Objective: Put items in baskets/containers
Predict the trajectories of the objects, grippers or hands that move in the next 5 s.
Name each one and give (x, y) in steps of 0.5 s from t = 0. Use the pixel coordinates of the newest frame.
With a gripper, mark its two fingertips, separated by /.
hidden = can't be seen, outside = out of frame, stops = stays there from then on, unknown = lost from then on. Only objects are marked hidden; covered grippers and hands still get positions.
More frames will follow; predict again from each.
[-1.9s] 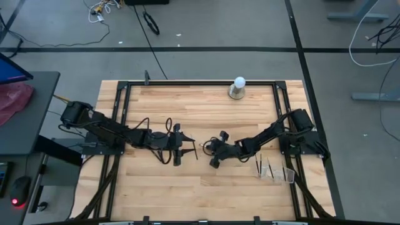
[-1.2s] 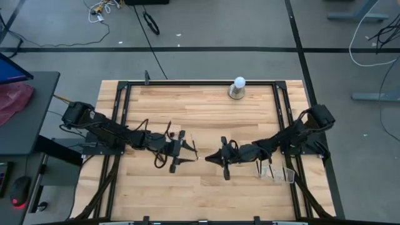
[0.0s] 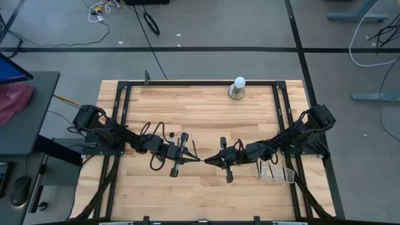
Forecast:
thin black makeup brush: (209, 161) (210, 157) (205, 150) (205, 150) (209, 150) (243, 154) (265, 159) (269, 166) (270, 167) stops
robot's left gripper: (200, 161)/(200, 161) (202, 154)/(202, 154) (202, 150)/(202, 150) (202, 149)/(202, 150) (203, 147)/(202, 152) (202, 147)/(202, 153) (202, 147)/(202, 153) (202, 147)/(202, 153) (202, 147)/(202, 153) (196, 147)/(195, 153) (181, 142)/(181, 147)
robot's right gripper: (205, 161)/(205, 161) (209, 159)/(210, 151) (201, 155)/(202, 149) (201, 153)/(202, 152) (208, 150)/(208, 150) (246, 153)/(246, 152) (262, 153)/(262, 152) (263, 161)/(264, 160) (264, 162)/(269, 158) (224, 152)/(228, 146) (197, 148)/(202, 139)

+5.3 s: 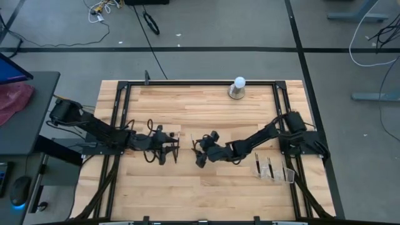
slim black liner brush: (194, 148) (194, 148) (196, 147) (201, 154) (206, 162) (207, 162) (206, 158) (203, 157) (209, 158) (236, 170) hidden
robot's left gripper: (179, 141)/(180, 147) (179, 140)/(180, 146) (179, 141)/(180, 147) (181, 146)/(181, 152) (199, 156)/(197, 164) (200, 161)/(200, 162) (204, 155)/(204, 155) (204, 153)/(203, 155) (204, 153)/(204, 153) (200, 149)/(200, 154) (200, 149)/(200, 153)
robot's right gripper: (192, 148)/(197, 141) (194, 146)/(197, 141) (198, 144)/(198, 144) (202, 148)/(202, 148) (203, 162)/(203, 161) (203, 163)/(203, 163) (202, 162)/(204, 154) (201, 157)/(202, 156) (203, 157)/(203, 157) (230, 166)/(230, 166) (273, 162)/(273, 162)

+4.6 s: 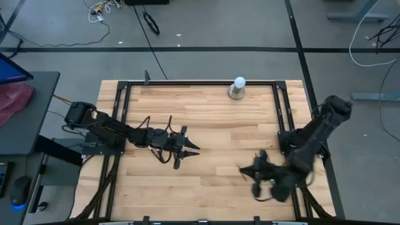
slim black liner brush: (242, 173) hidden hidden hidden hidden (284, 172) stops
thick powder brush: (158, 151) (158, 151) (158, 151) (158, 151) hidden (158, 151) (158, 151) (159, 151) (162, 147) (179, 147) (192, 150)
robot's left gripper: (200, 149)/(200, 154) (200, 149)/(200, 153) (200, 149)/(200, 153) (200, 149)/(200, 153) (184, 149)/(184, 153) (143, 152)/(146, 154) (146, 143)/(154, 145) (154, 147)/(160, 149) (158, 146)/(159, 147) (184, 146)/(185, 147) (197, 148)/(197, 150)
robot's right gripper: (239, 170)/(239, 170) (278, 159)/(278, 159) (281, 165)/(282, 165) (280, 170)/(287, 164) (238, 164)/(242, 155) (217, 157)/(220, 148) (218, 157)/(221, 148) (218, 157)/(221, 148) (218, 157)/(221, 148) (207, 160)/(208, 152) (190, 157)/(191, 148)

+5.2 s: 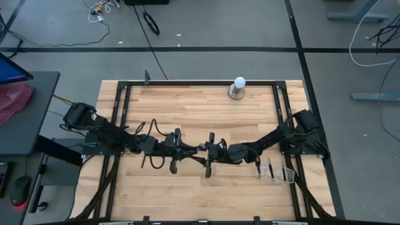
thick powder brush: (193, 151) (222, 153) (251, 156) (262, 161) (261, 164) hidden (259, 165) stops
fluffy blush brush: (146, 154) (146, 154) (146, 154) (146, 154) (146, 154) (146, 154) hidden (146, 154) (146, 154) (159, 154) (181, 159)
robot's left gripper: (198, 149)/(197, 151) (198, 146)/(197, 156) (197, 147)/(197, 159) (197, 147)/(197, 158) (194, 146)/(194, 157) (179, 146)/(181, 156) (167, 151)/(170, 161) (143, 148)/(150, 154) (144, 152)/(148, 156) (152, 156)/(152, 156) (184, 159)/(184, 160)
robot's right gripper: (189, 157)/(190, 149) (206, 155)/(207, 153) (251, 157)/(252, 156) (259, 166)/(261, 164) (256, 174)/(261, 168) (231, 174)/(232, 163) (205, 167)/(207, 156) (198, 166)/(200, 155) (198, 166)/(200, 155) (202, 167)/(203, 157) (197, 168)/(198, 158)

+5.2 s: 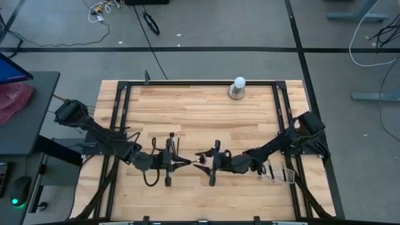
thick powder brush: (259, 165) hidden hidden hidden (264, 155) (264, 155) (264, 156) (264, 156) (264, 156) hidden hidden
fluffy blush brush: (192, 162) (216, 162) (241, 162) hidden hidden hidden hidden (277, 159) hidden (276, 160) (276, 160)
robot's left gripper: (190, 161)/(190, 162) (191, 161)/(191, 162) (189, 156)/(190, 164) (188, 154)/(189, 164) (189, 152)/(190, 161) (189, 152)/(190, 161) (189, 152)/(190, 161) (188, 151)/(189, 160) (169, 131)/(174, 137) (168, 132)/(174, 136) (170, 134)/(173, 136)
robot's right gripper: (193, 165)/(195, 155) (195, 163)/(195, 161) (226, 163)/(226, 163) (271, 163)/(272, 163) (277, 164)/(278, 164) (283, 169)/(283, 169) (277, 163)/(279, 160) (262, 163)/(267, 157) (212, 169)/(212, 161) (205, 162)/(207, 155) (205, 163)/(207, 156)

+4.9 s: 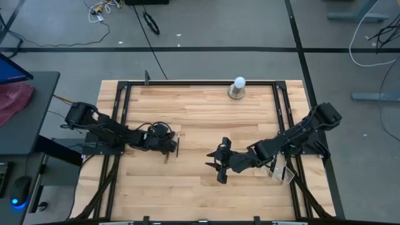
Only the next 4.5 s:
dark-bristled makeup brush: (169, 148) (168, 144) (172, 144) (173, 146) (173, 145) (174, 144) (185, 149) (193, 153) (195, 155) (206, 160)
small eyeshadow brush: (178, 144) (178, 145) (181, 148) (187, 152) stops
robot's left gripper: (170, 134)/(173, 136) (174, 135)/(175, 136) (177, 136)/(178, 136) (175, 140)/(179, 145) (174, 143)/(174, 143) (176, 144)/(176, 144) (191, 146)/(191, 147) (197, 155)/(197, 156) (197, 157)/(197, 157) (198, 155)/(197, 159)
robot's right gripper: (205, 163)/(207, 156) (206, 163)/(207, 156) (206, 163)/(207, 156) (206, 163)/(207, 156) (206, 163)/(207, 156) (208, 164)/(210, 157) (214, 159)/(216, 153) (200, 160)/(201, 153) (198, 158)/(199, 152) (201, 158)/(202, 157)

